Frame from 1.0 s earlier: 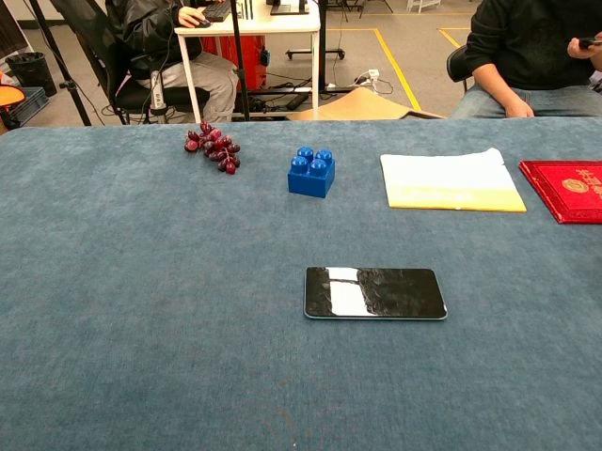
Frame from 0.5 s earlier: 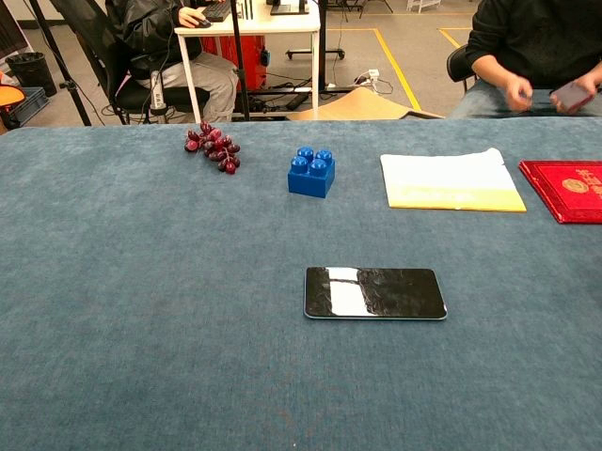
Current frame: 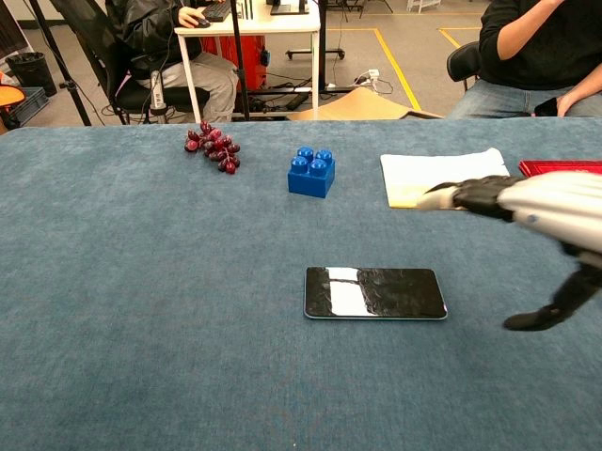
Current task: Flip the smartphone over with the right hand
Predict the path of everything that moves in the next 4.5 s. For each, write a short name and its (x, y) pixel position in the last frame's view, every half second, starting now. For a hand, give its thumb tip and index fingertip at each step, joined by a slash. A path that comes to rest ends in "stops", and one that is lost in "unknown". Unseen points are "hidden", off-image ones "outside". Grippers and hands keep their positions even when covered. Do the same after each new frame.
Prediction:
light blue smartphone: (373, 293) (373, 293) (373, 293) (371, 291) (369, 287) (356, 300) (360, 314) (365, 288) (363, 294) (363, 294)
right robot hand: (504, 324)/(417, 205) (415, 338)/(340, 241) (394, 329)/(330, 244) (378, 323)/(324, 253) (369, 316)/(323, 261) (355, 328)/(310, 274) (364, 323)/(328, 289) (398, 263)/(363, 245) (426, 217)/(385, 177) (515, 200)/(463, 71)

